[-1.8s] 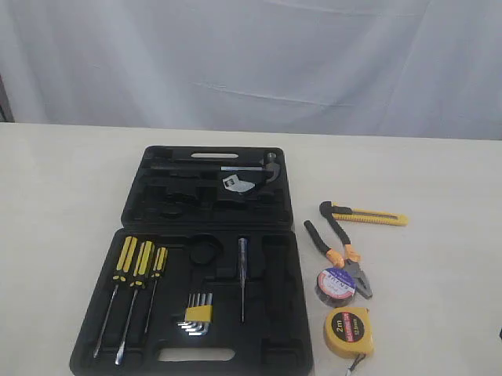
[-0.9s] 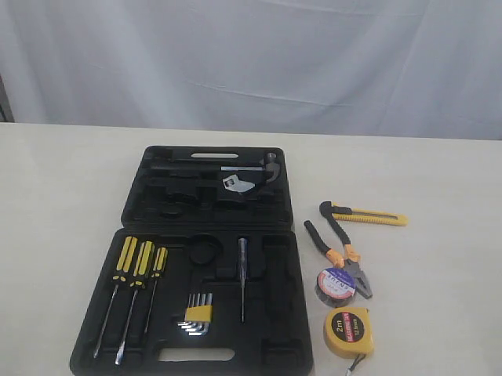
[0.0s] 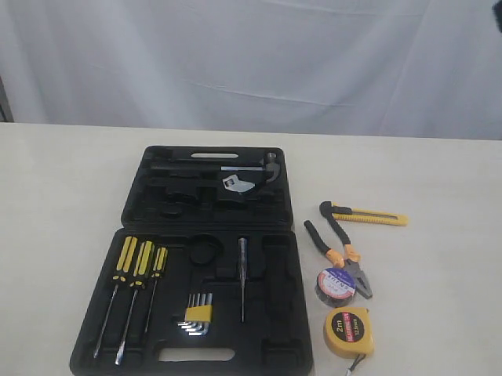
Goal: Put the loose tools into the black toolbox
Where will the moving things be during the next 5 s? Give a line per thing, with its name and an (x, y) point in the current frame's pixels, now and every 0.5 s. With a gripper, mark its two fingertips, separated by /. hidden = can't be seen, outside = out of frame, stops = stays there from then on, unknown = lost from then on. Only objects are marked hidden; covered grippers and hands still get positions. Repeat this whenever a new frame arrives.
yellow utility knife: (365, 215) (365, 215) (365, 215) (365, 215) (365, 215) (365, 215) (365, 216) (366, 219) (334, 196) (291, 235) (268, 305)
robot's right gripper: (490, 18)/(490, 18) (378, 99)/(378, 99) (365, 204)/(365, 204) (359, 210)/(360, 202) (352, 221)/(356, 196) (347, 226)/(351, 200) (347, 226)/(350, 205) (346, 223)/(351, 210) (347, 185)/(361, 178) (234, 230)/(258, 223) (250, 261)/(274, 264)

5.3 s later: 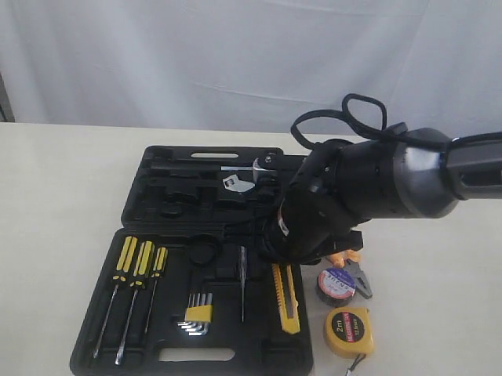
yellow utility knife: (284, 289) (281, 284) (280, 295) (274, 301) (280, 293) (280, 293) (279, 291) (277, 289) stops
robot's right gripper: (269, 251)/(293, 252) (266, 244)/(289, 245) (263, 262)/(286, 263) (257, 265)/(280, 267) (262, 259)/(285, 257) (250, 260)/(293, 262) (292, 242)/(293, 242) (280, 284)/(280, 284) (271, 265)/(271, 265) (289, 238)/(289, 238) (361, 241)/(361, 241)

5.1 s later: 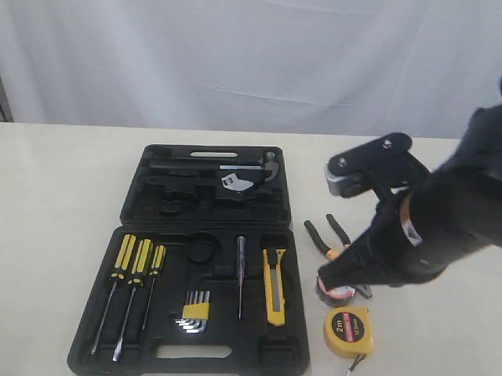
roll of electrical tape: (336, 287) (336, 287) (336, 287) (336, 287) (336, 287) (336, 288) (336, 288) (316, 257) (234, 239) (197, 242) (195, 243)
robot's right gripper: (377, 260)/(377, 260) (385, 271)/(385, 271) (375, 250)/(376, 250) (323, 276)/(357, 262) (314, 279)/(353, 260) (319, 293)/(356, 273) (321, 297)/(357, 278) (319, 281)/(354, 266) (198, 230)/(238, 212) (172, 250)/(207, 232) (177, 256)/(212, 237)

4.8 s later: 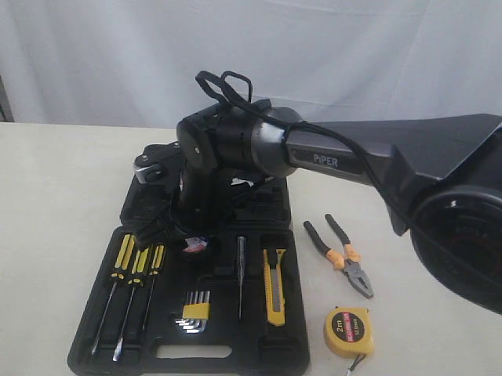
robot's right gripper: (173, 251)/(208, 233) (185, 260)/(218, 240) (183, 260)/(221, 239) (200, 233)/(202, 232) (204, 250)/(204, 250) (197, 235)/(197, 235) (196, 238)/(196, 238) (198, 248)/(198, 248) (213, 199)/(213, 198) (303, 203)/(303, 203) (376, 240)/(376, 240)

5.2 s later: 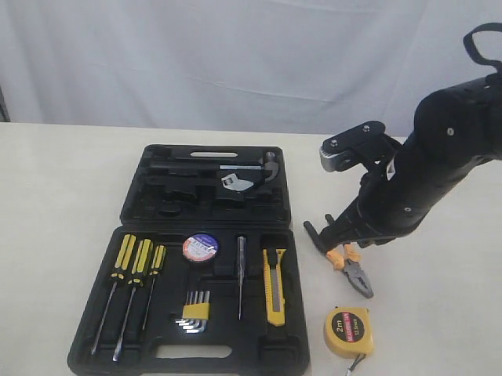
yellow tape measure: (349, 331) (349, 331) (349, 331) (349, 331) (350, 331) (351, 331) (351, 331) (309, 264) (266, 197) (264, 197) (262, 199)
robot's right gripper: (362, 237)/(362, 237) (359, 242)/(359, 242) (339, 253)/(380, 232) (332, 340)/(382, 327) (319, 315)/(368, 307) (324, 337)/(374, 328) (326, 339)/(373, 329) (273, 185)/(319, 184) (237, 179)/(274, 177) (246, 200)/(284, 197) (244, 198)/(281, 196)

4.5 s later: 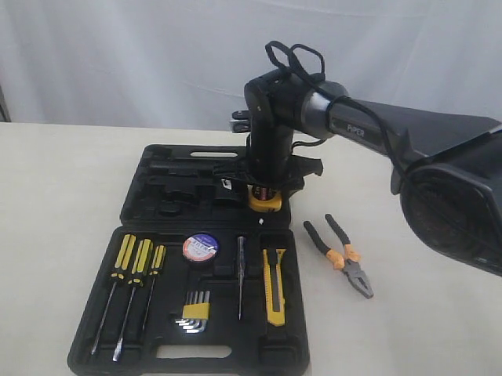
yellow tape measure: (264, 197) (262, 199) (261, 201) (262, 202) (264, 203) (265, 205) (267, 207) stops
robot's right gripper: (246, 199)/(283, 196) (244, 198)/(282, 196) (242, 205)/(279, 204) (243, 208)/(280, 203) (245, 210)/(281, 205) (242, 209)/(284, 203) (236, 178)/(276, 174) (262, 174)/(262, 174) (266, 187)/(266, 187) (271, 188)/(271, 188) (259, 173)/(259, 173)

